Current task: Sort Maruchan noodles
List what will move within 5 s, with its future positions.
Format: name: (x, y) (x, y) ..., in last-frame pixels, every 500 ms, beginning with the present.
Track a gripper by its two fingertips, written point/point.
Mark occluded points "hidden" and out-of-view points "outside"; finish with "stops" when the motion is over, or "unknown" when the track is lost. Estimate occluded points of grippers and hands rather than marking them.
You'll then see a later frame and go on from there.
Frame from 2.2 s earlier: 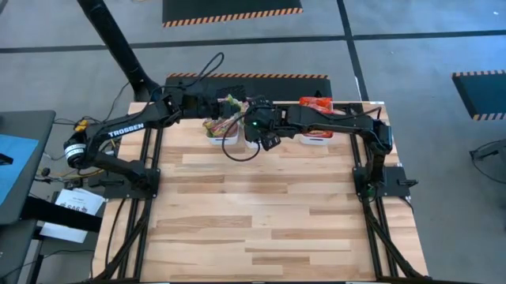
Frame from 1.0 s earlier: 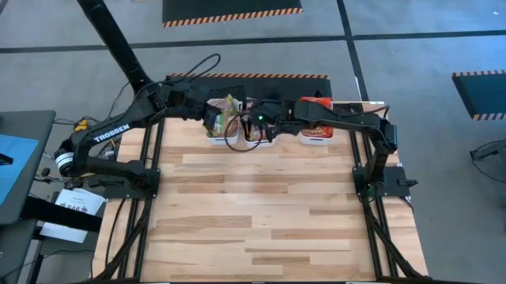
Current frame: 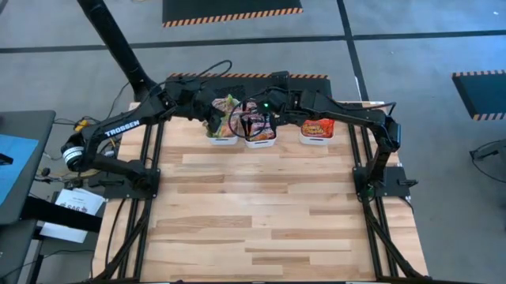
robot's left gripper: (226, 114)/(226, 114) (219, 118)/(219, 118) (215, 117)/(216, 118) (210, 107)/(214, 111) (222, 117)/(224, 120) (218, 132)/(220, 135) (219, 135)/(222, 138) (214, 133)/(218, 135) (220, 135)/(222, 136) (217, 132)/(219, 133) (216, 137)/(218, 138)

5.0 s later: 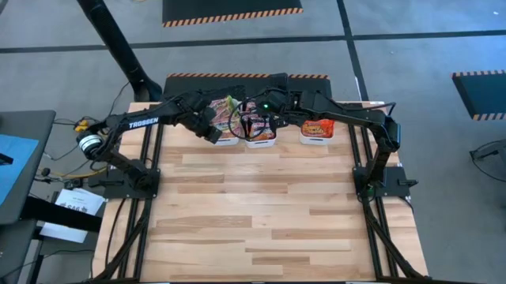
robot's left gripper: (216, 137)/(218, 138) (219, 127)/(221, 128) (219, 142)/(220, 144) (207, 171)/(207, 174) (197, 176)/(196, 179) (199, 177)/(198, 180) stops
robot's right gripper: (273, 97)/(273, 90) (273, 98)/(273, 90) (283, 111)/(287, 105) (278, 125)/(284, 119) (275, 142)/(281, 136) (281, 137)/(286, 130) (328, 131)/(333, 125) (310, 162)/(313, 156) (307, 171)/(309, 166) (312, 152)/(315, 146) (316, 146)/(320, 141)

